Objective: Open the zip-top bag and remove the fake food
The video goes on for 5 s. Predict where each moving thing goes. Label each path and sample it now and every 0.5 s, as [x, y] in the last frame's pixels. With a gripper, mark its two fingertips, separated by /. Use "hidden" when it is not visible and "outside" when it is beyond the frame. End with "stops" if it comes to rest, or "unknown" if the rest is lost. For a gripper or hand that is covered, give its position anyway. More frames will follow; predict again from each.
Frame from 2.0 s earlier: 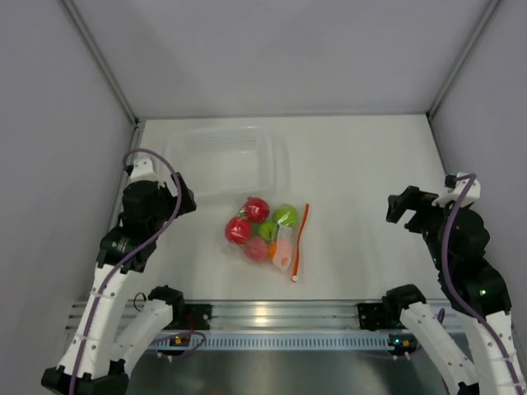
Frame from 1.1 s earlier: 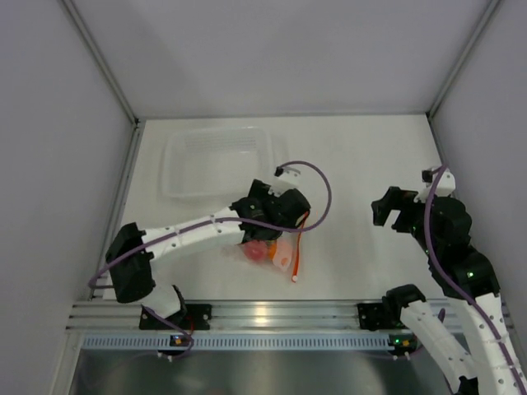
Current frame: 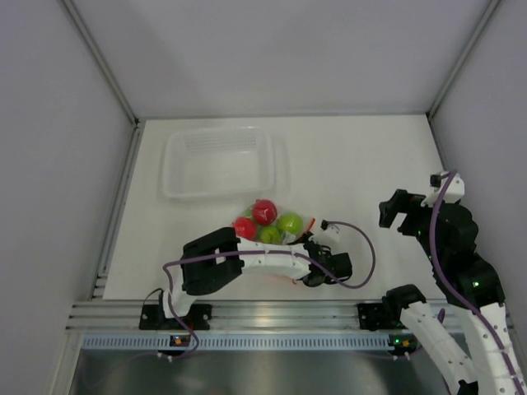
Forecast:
clear zip-top bag with orange zipper: [270, 239] [273, 239] [277, 233] [280, 233] [279, 234] [279, 234] [280, 234] [281, 234] [291, 234] [294, 233] [283, 228]
green apple with stem: [290, 224] [294, 221] [293, 212] [295, 216] [294, 214] [293, 211] [292, 212] [287, 215] [284, 223] [280, 227] [272, 224]
fake orange: hidden hidden [273, 243] [273, 250] [279, 248] [283, 247] [288, 247] [297, 249] [314, 246] [322, 240] [314, 226]
dark red apple: [264, 211] [268, 216] hidden [272, 212] [275, 215] [273, 216] [273, 216] hidden hidden [261, 242] [252, 239]
bright red apple: [244, 229] [247, 233] hidden hidden [262, 244] [261, 244] [263, 245] [266, 249] [278, 249] [281, 248] [268, 243]
pink peach: hidden hidden [268, 258] [265, 253] [273, 257] [277, 258] [280, 259] [287, 257] [301, 250] [304, 245] [283, 243]
small green fruit: [270, 235] hidden [289, 238] [287, 238] [292, 235] [292, 235] [294, 234] [292, 229] [296, 229] [295, 226] [287, 221]
robot's left gripper: [287, 245]/[287, 245] [292, 234]/[292, 234] [272, 219]/[272, 219] [278, 229]/[278, 229] [278, 223]/[278, 223] [283, 224]/[283, 224] [287, 225]/[287, 225] [265, 217]/[288, 214] [253, 195]/[276, 209] [268, 199]/[286, 220] [280, 210]/[280, 210]
robot's right gripper: [382, 203]/[416, 207] [361, 210]/[391, 207] [334, 219]/[349, 207] [307, 199]/[326, 201] [302, 204]/[321, 210] [297, 198]/[315, 203] [303, 199]/[304, 199] [295, 194]/[296, 194] [285, 198]/[285, 198] [289, 217]/[289, 217] [291, 215]/[293, 206]

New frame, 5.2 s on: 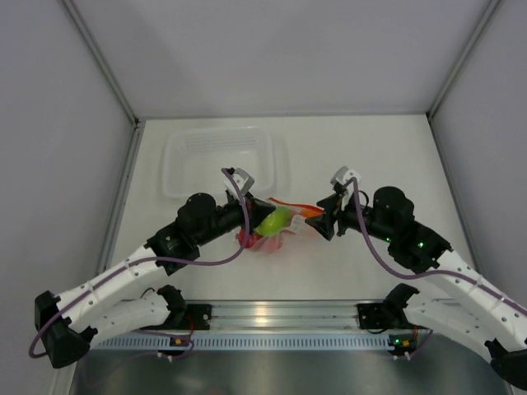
clear zip-top bag with orange zipper: [278, 225] [272, 204] [261, 199] [265, 206] [266, 208] [265, 210] [271, 212] [276, 214] [276, 212] [280, 214] [285, 221]
green apple with stem: [268, 222] [252, 203] [238, 199] [240, 205] [239, 207] [237, 208] [242, 209] [245, 209] [245, 205] [250, 209] [258, 219]
fake orange: [310, 219] [299, 195] [291, 188] [299, 199] [301, 201] [300, 201] [307, 207] [313, 211] [311, 211] [306, 205] [299, 205]
dark red apple: [248, 238] [235, 227] [221, 225] [222, 229] [222, 231] [221, 232] [226, 234] [231, 236] [234, 232] [250, 236] [268, 243]
bright red apple: [262, 240] [254, 229] [243, 226] [246, 231] [248, 233] [249, 234] [257, 238] [264, 241] [266, 240] [282, 241] [298, 246]
pink peach: [273, 243] [264, 228] [254, 223] [257, 229] [259, 231] [258, 233] [273, 228] [287, 224] [290, 223] [302, 220] [311, 222]
small green fruit: [282, 218] [266, 198] [254, 191] [257, 197] [257, 198] [257, 199] [264, 203] [270, 206] [271, 206] [277, 212] [283, 223]
robot's left gripper: [274, 206]/[274, 206] [251, 179]/[251, 179] [237, 174]/[237, 174] [243, 182]/[243, 182] [237, 182]/[237, 182] [238, 182]/[238, 182] [241, 183]/[241, 183] [244, 182]/[244, 182] [243, 179]/[243, 179] [239, 179]/[239, 179] [235, 206]/[253, 209]
robot's right gripper: [306, 218]/[317, 203] [323, 207]/[340, 194] [322, 206]/[333, 190] [326, 207]/[335, 188] [332, 215]/[333, 205] [335, 207]/[340, 194] [332, 209]/[335, 195] [338, 216]/[338, 205] [338, 215]/[338, 211] [327, 187]/[328, 187] [315, 206]/[315, 205]

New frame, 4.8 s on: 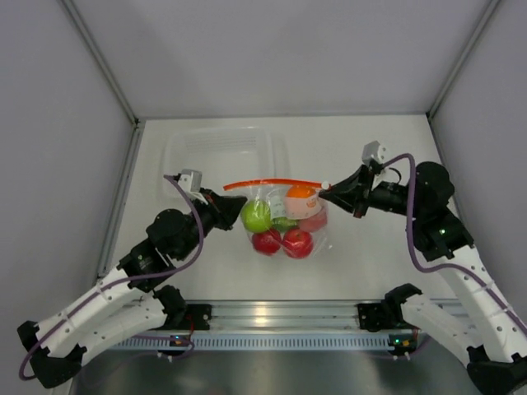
clear zip-top bag with orange zipper: [283, 217] [287, 228] [306, 235] [311, 240] [302, 242] [298, 245] [305, 242] [324, 233] [335, 231] [330, 238] [323, 239]
green apple with stem: [256, 216] [260, 224] [281, 231] [286, 240] [277, 246] [278, 252] [284, 250] [303, 242] [311, 236] [305, 242] [298, 241]
fake orange: [301, 200] [296, 214] [305, 223] [308, 230] [301, 231] [298, 236] [305, 232] [321, 223] [332, 221] [319, 229] [311, 228]
dark red apple: [266, 241] [271, 247] [294, 252] [305, 259] [299, 260] [302, 262] [308, 261] [326, 255] [334, 254] [328, 259] [318, 260]
bright red apple: [297, 243] [298, 251] [319, 256] [330, 261] [326, 255] [328, 251] [334, 249] [353, 247] [362, 249] [355, 256] [345, 263]
pink peach: [312, 217] [309, 230] [326, 235] [332, 239] [326, 235] [324, 236] [331, 232] [349, 227] [362, 228] [353, 237] [347, 241]
small green fruit: [283, 219] [283, 230] [302, 237] [311, 242] hidden hidden hidden [330, 236] [340, 235] [331, 241] [323, 243]
robot's left gripper: [244, 197]/[245, 197] [228, 201]/[254, 206] [303, 185]/[310, 215] [321, 206]/[320, 226] [319, 211]/[319, 215] [309, 219]/[309, 222] [290, 227]/[290, 229] [279, 220]/[280, 222] [275, 218]/[276, 220] [275, 199]/[284, 215] [292, 194]/[299, 209]
robot's right gripper: [319, 192]/[319, 191] [312, 215]/[312, 215] [315, 212]/[315, 212] [317, 216]/[317, 216] [317, 217]/[317, 217] [317, 219]/[317, 219] [323, 212]/[323, 211] [340, 202]/[340, 202] [357, 197]/[357, 197] [338, 212]/[339, 212] [333, 213]/[333, 213]

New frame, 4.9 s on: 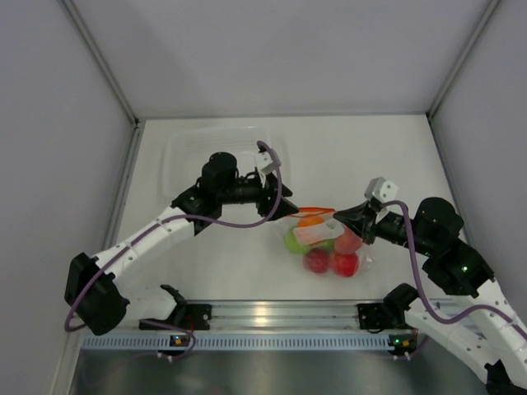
clear zip-top bag with orange zipper: [323, 239] [323, 238] [325, 237] [318, 229] [304, 215] [302, 210] [302, 210] [299, 220] [302, 220] [307, 219] [310, 222]
green apple with stem: [297, 240] [300, 243] [302, 244] [300, 242] [299, 237] [309, 228] [311, 228] [304, 231] [309, 230] [320, 229] [323, 232]
fake orange: [311, 228] [311, 229] [311, 228] [310, 222] [305, 211] [294, 202] [295, 202] [309, 209] [314, 211] hidden hidden
dark red apple: [317, 260] [321, 261] [325, 260] [321, 254] [315, 244] hidden hidden [306, 244] [318, 236] [333, 222] hidden
bright red apple: [344, 263] [348, 259] [350, 256] [343, 246] [329, 223] hidden hidden hidden hidden hidden hidden
pink peach: [347, 241] [347, 238] [347, 237] [336, 223] [313, 197] hidden hidden [285, 206] [287, 207] hidden hidden
small green fruit: [323, 243] [325, 243] [327, 241] [318, 233] [298, 218] [296, 222] [295, 224] [288, 228] [293, 228] [304, 226] [305, 229]
robot's left gripper: [291, 193]/[298, 209] [297, 203]/[301, 215] [297, 213]/[300, 219] [294, 208]/[294, 208] [281, 208]/[281, 208] [288, 208]/[288, 208] [286, 207]/[286, 207] [257, 217]/[257, 217] [257, 214]/[257, 214] [251, 228]/[263, 225] [288, 222]/[297, 221]
robot's right gripper: [333, 213]/[333, 213] [332, 211]/[332, 210] [329, 209]/[329, 209] [327, 198]/[329, 196] [325, 188]/[339, 186] [298, 195]/[312, 192] [303, 201]/[304, 201] [340, 189]/[340, 189] [335, 180]/[335, 180] [309, 198]/[309, 198] [312, 197]/[312, 196]

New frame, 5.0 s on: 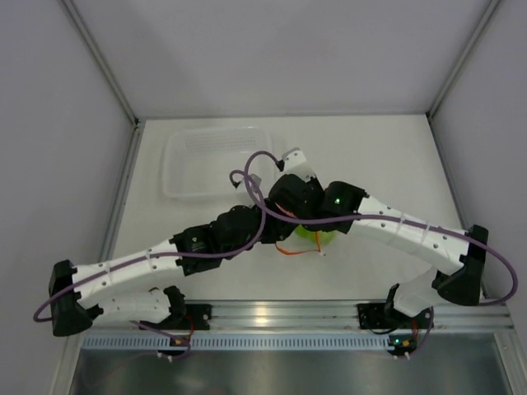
clear zip-top bag with orange zipper: [310, 222] [325, 215] [333, 216] [332, 216] [331, 215] [327, 216] [324, 215] stops
green apple with stem: [323, 232] [332, 227] [333, 230] hidden hidden hidden [327, 218] [309, 202] [239, 157] [218, 163] [213, 167]
fake orange: hidden [331, 201] [337, 200] [339, 205] [340, 209] [335, 209] [327, 206] [325, 202] [329, 201] [328, 206] [328, 207]
small green fruit: [306, 229] hidden hidden hidden hidden hidden hidden hidden [312, 213] [309, 217] [309, 218]
robot's left gripper: [288, 222]/[297, 221] [314, 221]/[324, 220] [323, 217]/[341, 218] [323, 226]/[348, 231] [324, 231]/[345, 235] [319, 230]/[340, 235] [313, 222]/[335, 227] [289, 206]/[311, 209] [218, 167]/[239, 159] [204, 169]/[221, 160] [201, 168]/[225, 156]
robot's right gripper: [312, 197]/[312, 196] [342, 194]/[343, 194] [348, 197]/[348, 197] [352, 199]/[353, 199] [349, 203]/[349, 203] [345, 203]/[345, 203] [334, 203]/[335, 203] [335, 198]/[336, 198] [336, 196]/[337, 196] [330, 199]/[331, 199] [329, 200]/[330, 200]

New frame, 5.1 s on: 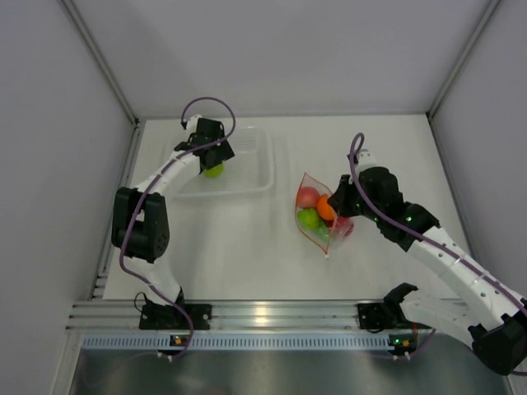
fake orange: [328, 207] [328, 207] [328, 208] [325, 213] [326, 219] hidden [337, 208] [335, 207] [331, 205] [330, 201] hidden
dark red apple: [342, 226] [342, 226] [340, 226] [337, 230] [337, 232] [341, 238] stops
small green fruit: [309, 218] [308, 217] [308, 219] [305, 223] [304, 228] [315, 226] hidden hidden [312, 227] stops
robot's left gripper: [202, 168]/[225, 156] [208, 160]/[233, 148] [267, 192]/[284, 191] [316, 203]/[320, 204] [318, 207]/[325, 209] [321, 207]/[340, 213] [327, 210]/[351, 217] [329, 211]/[351, 217] [324, 209]/[346, 217] [317, 197]/[341, 205] [265, 165]/[291, 163]
robot's right gripper: [329, 200]/[330, 200] [329, 199]/[329, 199] [328, 192]/[328, 192] [323, 194]/[323, 194] [329, 194]/[329, 194] [343, 197]/[343, 197] [354, 201]/[354, 201] [354, 201]/[354, 201] [343, 200]/[343, 200] [339, 199]/[339, 199] [338, 199]/[338, 199]

